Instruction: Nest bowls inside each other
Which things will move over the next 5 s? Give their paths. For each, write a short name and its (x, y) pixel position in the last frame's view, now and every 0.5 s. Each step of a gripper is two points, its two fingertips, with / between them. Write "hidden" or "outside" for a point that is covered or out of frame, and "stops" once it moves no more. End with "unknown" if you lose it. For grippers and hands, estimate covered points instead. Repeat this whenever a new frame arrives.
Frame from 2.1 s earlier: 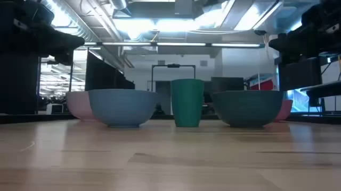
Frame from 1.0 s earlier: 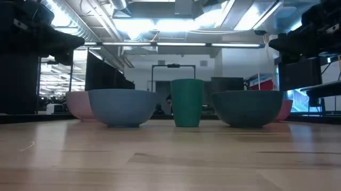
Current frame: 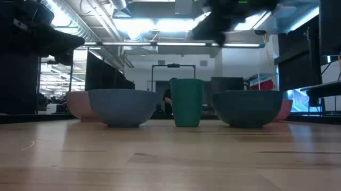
light blue bowl: (124, 107) (124, 107) (124, 107) (128, 105) (147, 77) (189, 34) (237, 48) (249, 83) (249, 99) stops
robot's right gripper: (188, 33)/(189, 37) (149, 59)/(154, 64) (144, 91)/(150, 94) (145, 103)/(148, 104) (140, 72)/(140, 72) (190, 39)/(190, 39) (238, 63)/(238, 63) (245, 85)/(246, 87) (246, 76)/(250, 76) (251, 102)/(256, 101) (253, 109)/(253, 109)

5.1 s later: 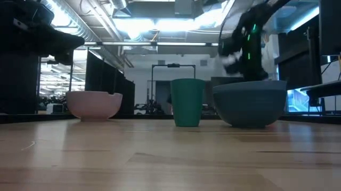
dark pink bowl: hidden (250, 55) (250, 71) (250, 87) stops
dark blue cup: hidden hidden hidden hidden hidden hidden hidden (185, 27) (188, 46) (189, 65) (188, 77)
robot's right gripper: (250, 98)/(250, 98) (247, 53)/(247, 53) (257, 73)/(256, 73) (306, 9)/(289, 28) outside outside outside (216, 19)/(216, 19) (190, 54)/(190, 54) (191, 66)/(191, 66) (186, 64)/(187, 68)

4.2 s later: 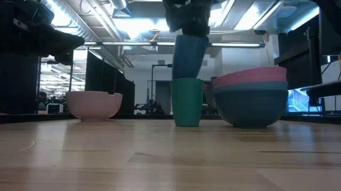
light blue bowl: (250, 100) (250, 100) (250, 100) (250, 100) (250, 100) (250, 100) (240, 101) (239, 95) (247, 71) (257, 65) (266, 65)
dark teal bowl: (251, 108) (251, 108) (251, 108) (251, 108) (251, 108) (251, 108) (242, 107) (239, 103) (246, 77) (255, 71) (263, 70)
dark pink bowl: (250, 88) (250, 88) (250, 88) (250, 88) (250, 88) (250, 88) (239, 92) (239, 88) (248, 65) (259, 60) (268, 59)
green cup: (187, 102) (187, 102) (187, 102) (188, 102) (188, 102) (188, 102) (187, 102) (120, 108) (102, 108) (91, 108) (80, 108)
dark blue cup: (189, 58) (189, 70) (188, 82) (188, 89) (188, 89) (188, 89) (187, 89) (110, 107) (92, 107) (78, 107) (64, 106)
robot's left gripper: (83, 42)/(83, 42) (83, 42)/(83, 42) (83, 42)/(83, 42) (83, 42)/(83, 42) (83, 42)/(83, 42) (83, 42)/(83, 42) (83, 42)/(83, 42) (83, 40)/(83, 40) (93, 20)/(91, 16) (102, 70)/(106, 69) (101, 91)/(103, 92)
robot's right gripper: (190, 61)/(190, 61) (190, 67)/(191, 67) (198, 62)/(197, 67) (241, 31)/(233, 42) (267, 61)/(256, 70) (254, 69)/(246, 79) (243, 102)/(240, 105) (237, 91)/(237, 91) (238, 64)/(238, 64) (257, 66)/(257, 66) (262, 59)/(262, 59)

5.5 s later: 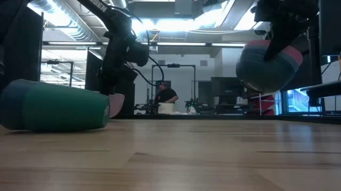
light blue bowl: (269, 66) (274, 64) (278, 64) (278, 64) (270, 59) (202, 36) (177, 49) (175, 67) (174, 79) stops
dark teal bowl: (266, 71) (271, 69) (275, 69) (276, 69) (267, 65) (199, 41) (175, 56) hidden hidden hidden hidden
dark pink bowl: (272, 60) (277, 58) (281, 59) (282, 59) (273, 54) (205, 30) (180, 43) (177, 60) (175, 72) stops
light pink notched bowl: (96, 106) (134, 100) (169, 101) (172, 102) stops
green cup: (66, 107) (43, 105) (29, 103) (29, 101) (35, 97) (67, 93) (83, 93) stops
dark blue cup: (43, 105) (13, 103) hidden hidden hidden hidden hidden hidden hidden hidden hidden
robot's left gripper: (104, 101)/(104, 101) (132, 92)/(131, 92) (166, 94)/(165, 94) (175, 100)/(173, 100) (172, 54)/(171, 52) outside outside outside outside outside outside
robot's right gripper: (264, 60)/(264, 60) (270, 59)/(270, 59) (275, 60)/(275, 60) (277, 60)/(277, 60) (268, 54)/(268, 54) (200, 25)/(200, 25) (166, 37)/(166, 37) (168, 65)/(168, 66) (157, 35)/(162, 48) outside/(170, 9) outside

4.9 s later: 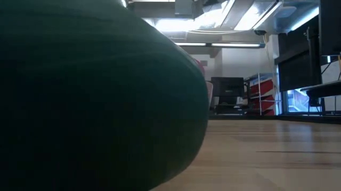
green cup: (80, 93) (80, 93) (130, 94) (170, 88) (169, 51) (138, 53) (112, 95) (144, 107) (147, 107) (150, 107) (157, 106)
dark blue cup: hidden hidden hidden hidden hidden hidden (97, 11) (107, 33) (105, 63) (106, 86) (101, 100)
robot's left gripper: outside outside outside outside (102, 66)/(101, 66) outside (105, 12)/(105, 12) (107, 18)/(107, 17) (105, 62)/(105, 62) (104, 81)/(104, 81) (100, 93)/(100, 93)

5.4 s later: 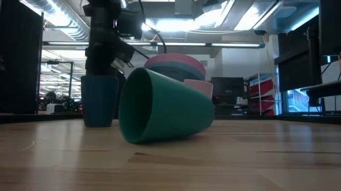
green cup: (165, 106) (178, 105) (188, 105) (197, 103) (206, 103) (213, 103) (238, 101) (206, 62) (128, 0) (91, 46) (94, 49)
robot's left gripper: (99, 89)/(100, 88) (114, 55)/(114, 52) (109, 36)/(107, 34) (151, 77)/(150, 77) (178, 66)/(179, 66) (175, 77)/(176, 78) (206, 96)/(212, 101) (166, 16)/(166, 15) outside (84, 35)/(84, 35) (85, 45)/(85, 45)

